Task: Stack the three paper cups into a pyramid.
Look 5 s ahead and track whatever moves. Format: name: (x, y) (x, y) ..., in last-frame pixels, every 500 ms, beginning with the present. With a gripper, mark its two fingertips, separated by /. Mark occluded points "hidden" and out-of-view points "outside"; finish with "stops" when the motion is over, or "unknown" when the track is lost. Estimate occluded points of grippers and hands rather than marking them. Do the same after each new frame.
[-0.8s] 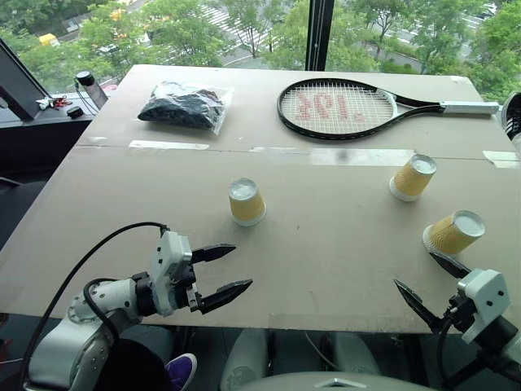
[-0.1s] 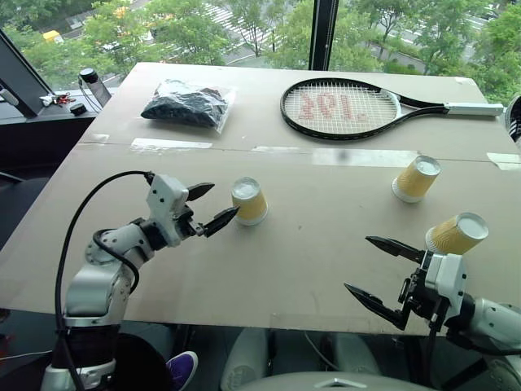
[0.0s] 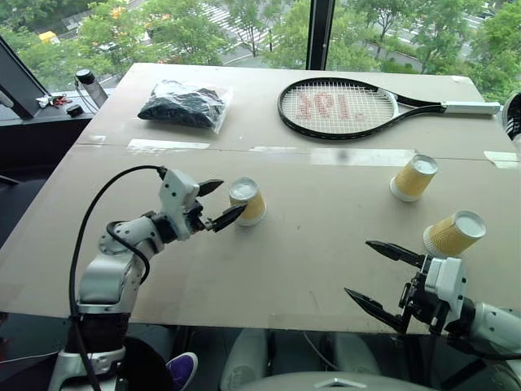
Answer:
yellow paper cup: (247, 202) (254, 197) (301, 198) (300, 199) (300, 200) (300, 200) (297, 200) (295, 200) stops
yellow paper cup: (453, 235) (453, 235) (453, 235) (453, 235) (453, 235) (454, 236) (402, 209) (346, 197) (331, 202) stops
left gripper: (224, 181)/(247, 204) (254, 175)/(269, 192) (308, 177)/(317, 197) (289, 182)/(298, 210) (276, 192)/(282, 230) (276, 212)/(276, 260) (257, 214)/(261, 257) (232, 213)/(244, 251) (221, 219)/(234, 259) (214, 222)/(226, 262) (214, 217)/(225, 258)
right gripper: (344, 288)/(365, 242) (341, 286)/(368, 243) (344, 271)/(376, 233) (391, 236)/(434, 213) (430, 211)/(480, 202) (441, 216)/(474, 213) (389, 195)/(417, 185) (332, 189)/(358, 171) (316, 195)/(340, 175) (316, 200)/(340, 172) (346, 171)/(377, 144)

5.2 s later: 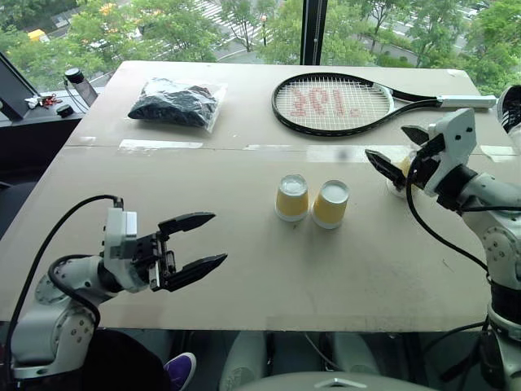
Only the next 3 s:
yellow paper cup: (411, 174) (411, 174) (412, 174) (337, 147) (322, 172) (317, 174) (316, 174)
left gripper: (216, 214)/(227, 255) (220, 211)/(234, 252) (222, 205)/(237, 244) (215, 212)/(230, 250) (189, 231)/(201, 271) (183, 227)/(199, 265) (194, 226)/(214, 252)
right gripper: (365, 150)/(401, 127) (391, 161)/(421, 147) (401, 161)/(425, 151) (324, 140)/(348, 115) (307, 169)/(328, 142) (306, 165)/(328, 125) (394, 244)/(411, 205)

